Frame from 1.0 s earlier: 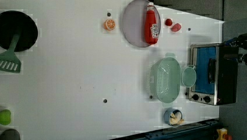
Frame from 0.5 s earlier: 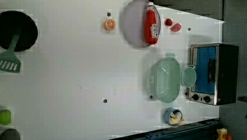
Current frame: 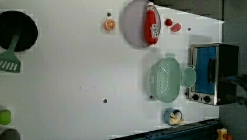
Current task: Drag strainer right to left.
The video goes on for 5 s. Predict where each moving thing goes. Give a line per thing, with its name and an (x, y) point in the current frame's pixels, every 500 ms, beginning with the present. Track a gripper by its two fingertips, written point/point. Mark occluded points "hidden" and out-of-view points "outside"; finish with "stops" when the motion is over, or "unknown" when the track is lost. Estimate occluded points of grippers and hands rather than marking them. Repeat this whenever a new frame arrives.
green oval strainer: (166, 80) (166, 80) (166, 80) (165, 80) (160, 77) (152, 77) (144, 78) (136, 76) (124, 75) (115, 75) (106, 74)
black two-finger gripper: (219, 80)/(225, 97) (175, 76)/(181, 93) (160, 67)/(163, 83) (157, 68)/(158, 84) (153, 67)/(153, 84) (143, 68)/(144, 86) (134, 69)/(136, 88) (124, 66)/(126, 84) (110, 66)/(112, 85) (101, 65)/(103, 84) (91, 63)/(93, 83)

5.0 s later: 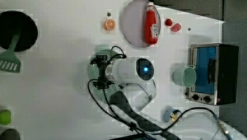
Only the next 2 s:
green oval strainer: (105, 73) (97, 81) stops
black two-finger gripper: (90, 63)/(93, 83) (80, 67)/(82, 86) (84, 68)/(87, 88) (126, 55)/(131, 77) (164, 38)/(172, 62)

